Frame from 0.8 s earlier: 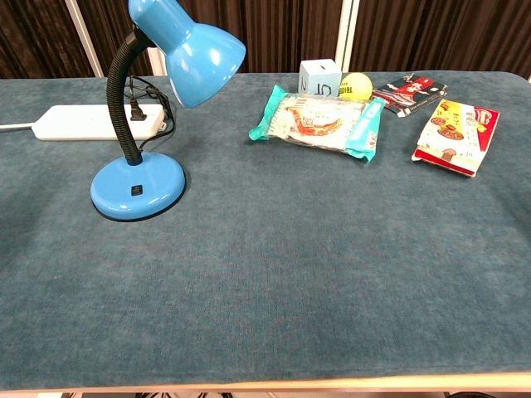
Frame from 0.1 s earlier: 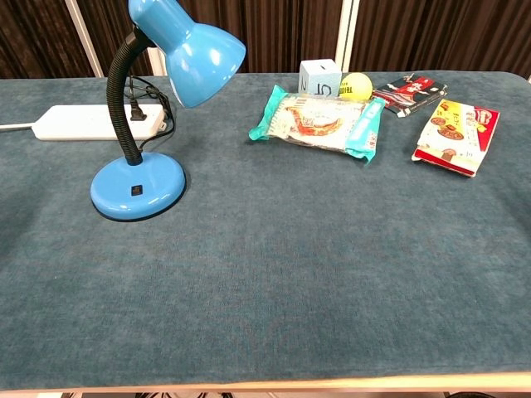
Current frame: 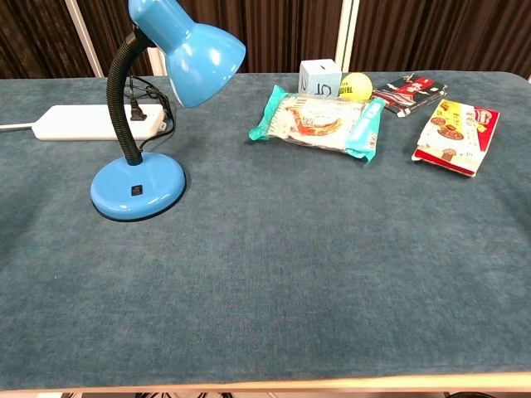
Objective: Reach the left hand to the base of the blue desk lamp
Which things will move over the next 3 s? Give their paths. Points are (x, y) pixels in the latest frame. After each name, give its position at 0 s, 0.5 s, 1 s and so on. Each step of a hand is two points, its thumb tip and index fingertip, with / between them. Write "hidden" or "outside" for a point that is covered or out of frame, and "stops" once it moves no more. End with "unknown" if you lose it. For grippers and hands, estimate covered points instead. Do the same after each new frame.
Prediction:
left robot hand: outside outside (34, 204)/(82, 161) (70, 209)/(113, 168) (89, 219)/(130, 180) (97, 227)/(137, 188) (96, 235)/(138, 193)

